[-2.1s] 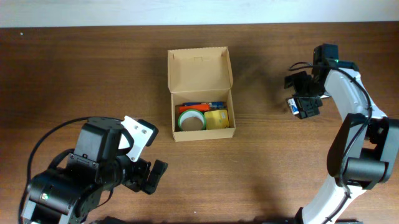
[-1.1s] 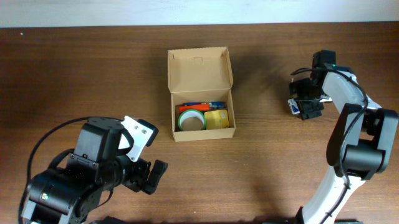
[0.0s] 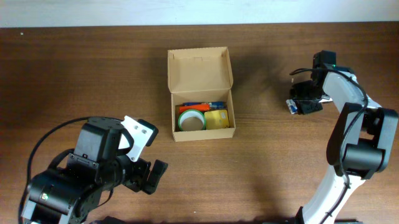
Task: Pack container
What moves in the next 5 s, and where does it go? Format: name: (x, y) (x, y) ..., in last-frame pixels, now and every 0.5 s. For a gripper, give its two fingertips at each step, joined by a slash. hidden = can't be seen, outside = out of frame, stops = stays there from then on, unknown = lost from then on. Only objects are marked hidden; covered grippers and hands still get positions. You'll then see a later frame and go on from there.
small blue and white box: (296, 105) (278, 82) (254, 71) (212, 90) (196, 112) (212, 108) (222, 116) (220, 118) (217, 120) (216, 122) (215, 123)
robot's right gripper: (292, 101)/(296, 111) (287, 82)/(291, 92) (247, 61)/(255, 69) (206, 86)/(217, 90) (184, 111)/(195, 112) (207, 106)/(218, 107) (219, 115)/(229, 116) (214, 117)/(225, 117) (211, 119)/(224, 119) (209, 119)/(226, 119) (210, 112)/(226, 111)

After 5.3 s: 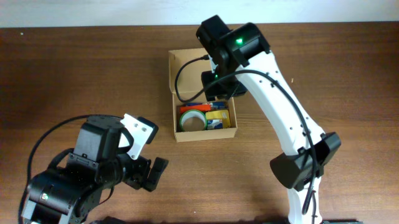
robot's left gripper: (134, 147)/(166, 164) (136, 135)/(170, 153) (142, 109)/(175, 125) (119, 90)/(143, 94) (136, 79)/(136, 79) (147, 71)/(147, 71) (155, 54)/(155, 54) (162, 63)/(162, 63) (176, 69)/(176, 69) (179, 59)/(179, 59) (179, 46)/(179, 46)
robot's right gripper: (209, 99)/(226, 96) (249, 75)/(269, 73) (264, 100)/(284, 96) (274, 95)/(275, 95) (263, 77)/(263, 77) (251, 67)/(251, 67) (243, 64)/(243, 64) (236, 66)/(236, 66) (229, 70)/(229, 70) (222, 65)/(222, 65) (223, 59)/(223, 59)

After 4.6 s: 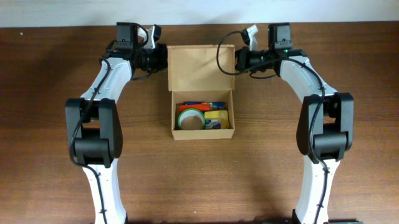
cardboard box with hinged lid: (202, 92) (202, 99) (202, 109) (203, 114) stops
robot's left gripper: (180, 58)/(180, 58) (179, 45)/(179, 45) (187, 71)/(187, 71) (187, 88)/(187, 88) (186, 82)/(186, 82) (184, 99)/(184, 99) (186, 115)/(186, 115) (186, 122)/(186, 122) (186, 123)/(186, 123) (185, 125)/(185, 125) (185, 128)/(185, 128)
robot's right gripper: (222, 62)/(222, 62) (224, 59)/(224, 59) (227, 83)/(227, 83) (234, 98)/(234, 98) (241, 92)/(241, 92) (259, 102)/(259, 102) (245, 118)/(245, 118) (235, 119)/(235, 119) (223, 128)/(223, 128) stops

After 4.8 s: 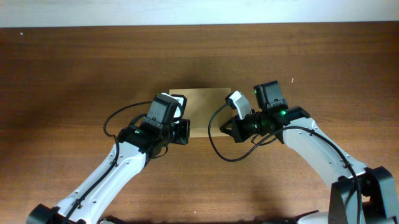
robot's left gripper: (185, 128)/(185, 128) (184, 124)/(184, 124) (167, 137)/(167, 137) (142, 141)/(150, 143) (121, 136)/(158, 142) (120, 136)/(157, 143) (98, 131)/(135, 132) (111, 146)/(145, 149) (114, 149)/(147, 152) stops
robot's right gripper: (222, 130)/(222, 130) (226, 125)/(226, 125) (256, 130)/(256, 130) (264, 149)/(291, 132) (261, 152)/(293, 133) stops

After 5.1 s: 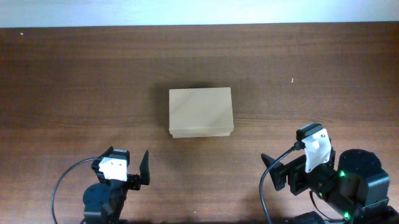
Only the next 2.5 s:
robot's right gripper: (263, 155)/(295, 137) (258, 162)/(287, 146) (253, 171)/(281, 155) (250, 174)/(276, 159) stops

